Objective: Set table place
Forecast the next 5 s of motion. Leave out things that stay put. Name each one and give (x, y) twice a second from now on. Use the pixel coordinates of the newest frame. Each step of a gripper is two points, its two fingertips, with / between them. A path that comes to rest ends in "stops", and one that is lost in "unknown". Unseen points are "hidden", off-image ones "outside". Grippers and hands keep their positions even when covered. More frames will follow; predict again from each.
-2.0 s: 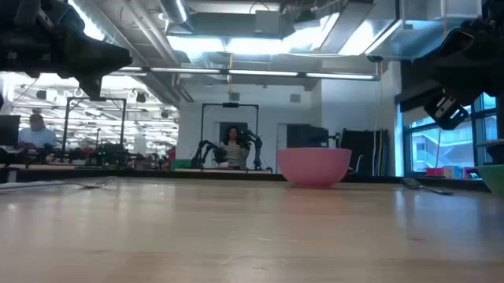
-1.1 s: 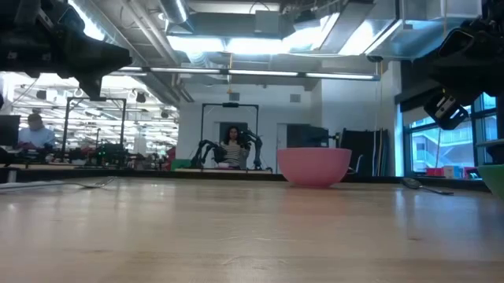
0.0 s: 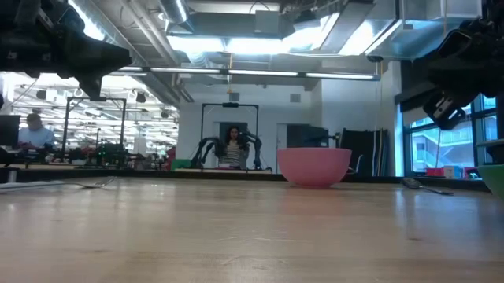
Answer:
robot's left gripper: (131, 61)/(129, 56) (134, 57)/(133, 52) outside outside outside outside stops
robot's right gripper: (428, 71)/(423, 78) (389, 66)/(388, 71) outside outside outside (437, 9)/(433, 21) (419, 14)/(416, 24) (426, 28)/(415, 47) outside outside outside

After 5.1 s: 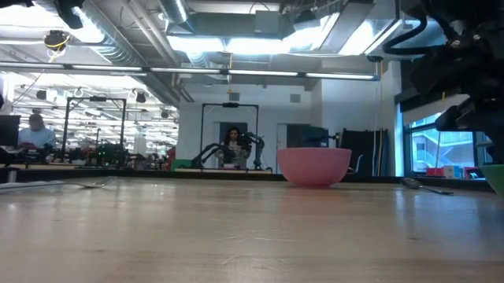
green plate: (495, 180) (482, 162) (469, 144) (455, 126) (303, 28) (244, 140) (242, 158) (239, 176) (239, 181) stops
robot's right gripper: outside outside outside (489, 154)/(488, 154) (292, 62)/(292, 62) (300, 136)/(301, 136) (302, 169)/(303, 169) (296, 170)/(297, 170) (299, 176)/(301, 177) (295, 181)/(301, 181) (297, 171)/(304, 172)

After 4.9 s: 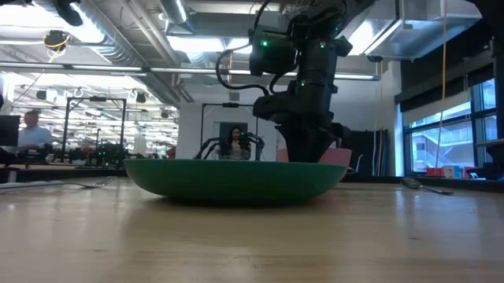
pink bowl: (314, 166) (314, 166) (314, 166) (314, 166) (314, 166) (314, 166) (309, 160) (291, 139) (263, 110) (248, 126) (235, 147)
robot's right gripper: (295, 176)/(303, 177) (290, 134)/(295, 136) (284, 124)/(288, 124) (285, 134)/(290, 134) (285, 136)/(291, 136) (285, 149)/(291, 148) (287, 167)/(291, 166) (274, 123)/(274, 123) (267, 87)/(267, 88) (252, 125)/(252, 125) (237, 156)/(236, 156)

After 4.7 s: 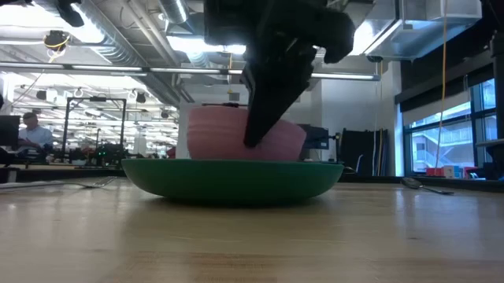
pink bowl: (245, 145) (229, 149) (221, 151) stops
metal fork: (54, 185) (54, 185) (54, 185) (54, 185) (54, 185) (54, 185) (54, 185) (54, 185) (54, 185) (56, 178) (69, 161)
robot's left gripper: outside outside outside outside outside (110, 87)/(121, 78) (71, 130)/(82, 130) (60, 159)/(73, 160) (55, 183)/(68, 183) (55, 190)/(56, 190) (102, 147)/(102, 147)
robot's right gripper: (250, 144)/(250, 144) (238, 160)/(237, 159) (228, 101)/(228, 106) outside/(237, 10) (260, 15)/(262, 24) (256, 18)/(258, 26) stops

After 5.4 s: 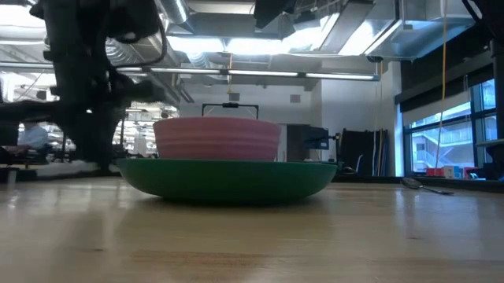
metal fork: (85, 168) (89, 189) stops
robot's left gripper: (103, 170)/(104, 170) (103, 196)/(111, 195) (106, 172)/(126, 167) (117, 137)/(133, 130) (127, 130)/(141, 122) (136, 132)/(149, 125) stops
robot's right gripper: (257, 19)/(258, 27) (257, 19)/(258, 27) (283, 33)/(283, 39) (293, 23)/(296, 27) (390, 61)/(398, 62) (419, 153)/(429, 154) (422, 163)/(431, 163) (417, 160)/(426, 160) (421, 169)/(431, 169) (424, 181)/(433, 180) (421, 189)/(431, 188)

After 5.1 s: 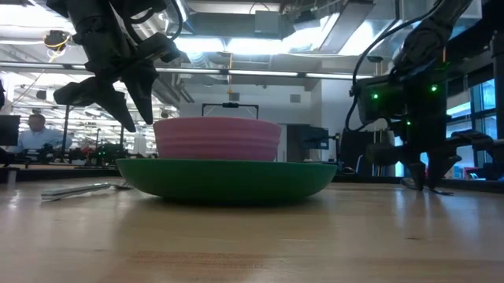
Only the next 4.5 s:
metal spoon: (424, 187) (422, 187) (421, 187) (379, 142) (341, 122) (305, 108) (268, 94) (266, 132) (252, 135) (252, 135)
robot's left gripper: (136, 132)/(149, 125) (136, 132)/(149, 125) (136, 132)/(149, 125) (136, 132)/(149, 125) (137, 132)/(150, 126) (151, 106)/(162, 98) (150, 60)/(157, 50) (151, 63)/(158, 53) (151, 63)/(158, 53) (169, 23)/(172, 10)
robot's right gripper: (421, 190)/(431, 189) (423, 194)/(432, 192) (423, 193)/(424, 193) (389, 153)/(389, 153) (307, 63)/(307, 63) (280, 41)/(280, 41) (258, 101)/(258, 101) (251, 144)/(253, 146) (227, 135)/(234, 141) outside/(222, 9)

